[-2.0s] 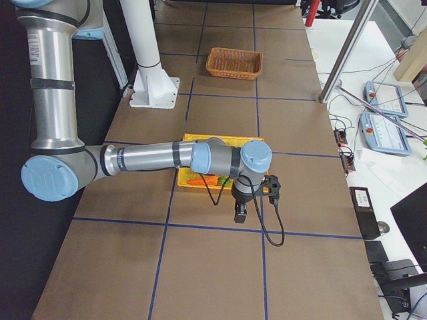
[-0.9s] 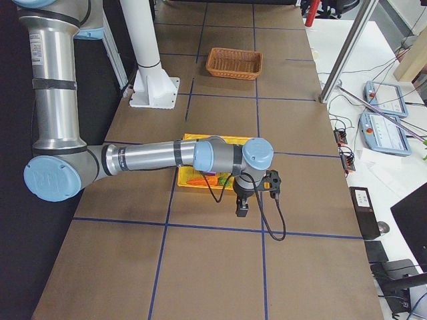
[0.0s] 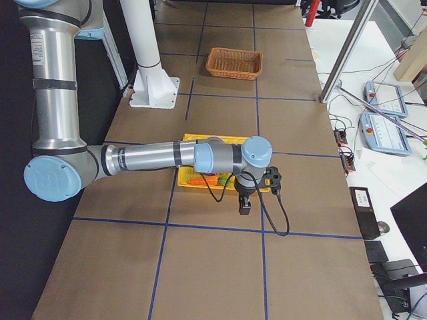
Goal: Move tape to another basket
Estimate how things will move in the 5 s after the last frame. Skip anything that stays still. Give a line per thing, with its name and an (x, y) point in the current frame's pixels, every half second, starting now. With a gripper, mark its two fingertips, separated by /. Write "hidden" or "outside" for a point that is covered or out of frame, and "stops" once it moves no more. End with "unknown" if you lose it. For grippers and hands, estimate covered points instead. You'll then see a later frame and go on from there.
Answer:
yellow tape roll: hidden (238, 175) (238, 175) (238, 175) (238, 175) (238, 175) (238, 175) (239, 171) (240, 167) (243, 156) (254, 107)
robot's right gripper: (240, 188)/(242, 210) (239, 186)/(242, 208) (237, 178)/(240, 199) (240, 166)/(242, 183) (237, 166)/(239, 182) (238, 168)/(240, 182) (238, 171)/(239, 183) (237, 173)/(238, 184) (237, 178)/(237, 182) (241, 162)/(242, 165) (252, 111)/(252, 115)

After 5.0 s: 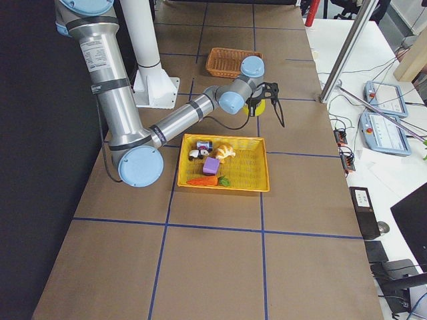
yellow tape roll: (254, 107) (252, 77) (247, 51) (237, 39) (231, 30) (227, 25) (225, 23) (222, 21) stops
robot's left gripper: outside (255, 15)/(256, 16) (257, 20)/(261, 17) (245, 28)/(251, 16) (234, 18)/outside (231, 12)/outside (229, 14)/outside (226, 16)/outside (225, 17)/outside (225, 16)/outside (227, 13)/(229, 7)
robot's right gripper: (252, 111)/(252, 115) (249, 79)/(248, 83) (242, 62)/(241, 66) (234, 48)/(232, 52) (228, 35)/(227, 39) (222, 33)/(220, 37) (218, 30)/(216, 34) stops

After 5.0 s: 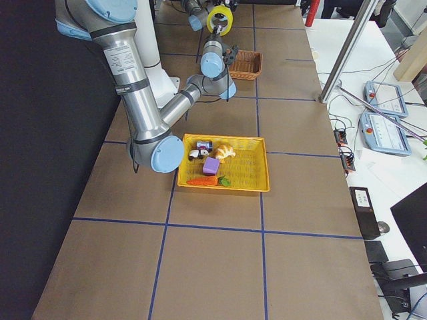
yellow tape roll: (220, 21) (220, 18) (220, 16) (221, 19) (225, 27) (228, 36) (232, 45) (232, 51) (232, 57) (232, 63) (232, 63)
robot's left gripper: (227, 13)/(229, 7) (227, 11)/(227, 11) (224, 6)/(224, 6) (224, 9)/(224, 8) (232, 35)/(232, 35) (233, 45)/(233, 45) (232, 51)/(232, 51) (233, 61)/(233, 61) (232, 67)/(232, 67) (232, 66)/(232, 69) (237, 51)/(237, 58)
robot's right gripper: (216, 29)/(214, 33) (219, 23)/(214, 36) (219, 24)/(211, 42) (226, 39)/(220, 57) (243, 68)/(238, 88) (252, 98)/(249, 118) (251, 111)/(249, 131) stops

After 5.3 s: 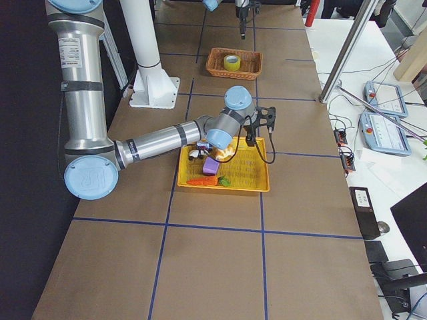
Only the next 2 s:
robot's left gripper: (244, 31)/(243, 38) (252, 1)/(248, 7) outside outside outside
robot's right gripper: (257, 124)/(255, 143) (253, 157)/(255, 177) (229, 192)/(235, 215) (225, 196)/(230, 220) (228, 196)/(233, 219)

